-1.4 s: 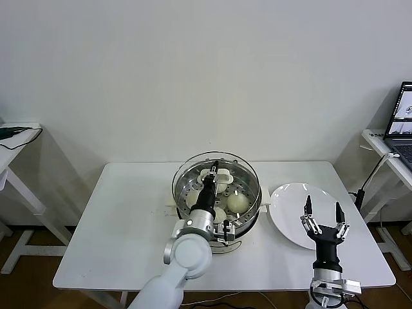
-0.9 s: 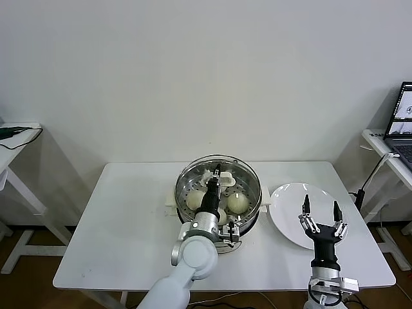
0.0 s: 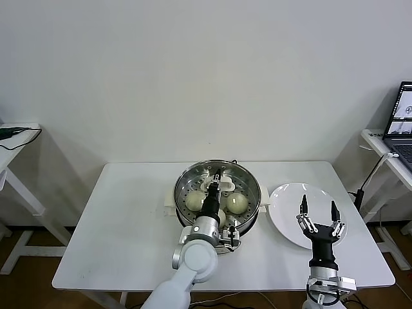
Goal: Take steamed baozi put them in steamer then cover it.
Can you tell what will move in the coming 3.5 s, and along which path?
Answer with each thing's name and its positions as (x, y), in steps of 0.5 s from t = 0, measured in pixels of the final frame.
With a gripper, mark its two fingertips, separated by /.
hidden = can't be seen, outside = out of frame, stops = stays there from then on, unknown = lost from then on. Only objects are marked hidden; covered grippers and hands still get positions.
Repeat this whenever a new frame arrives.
robot's left gripper: (219, 170)/(219, 173) (219, 171)/(219, 174) (219, 170)/(218, 183) (191, 169)/(200, 187) (130, 181)/(157, 195) (107, 195)/(138, 202) (97, 200)/(129, 205) (96, 201)/(129, 207)
robot's right gripper: (336, 204)/(308, 197) (337, 203)/(308, 197) (336, 203)/(308, 197) (332, 202)/(305, 196) (328, 197)/(299, 193) (322, 196)/(294, 193) (318, 196)/(290, 194) (317, 196)/(289, 194)

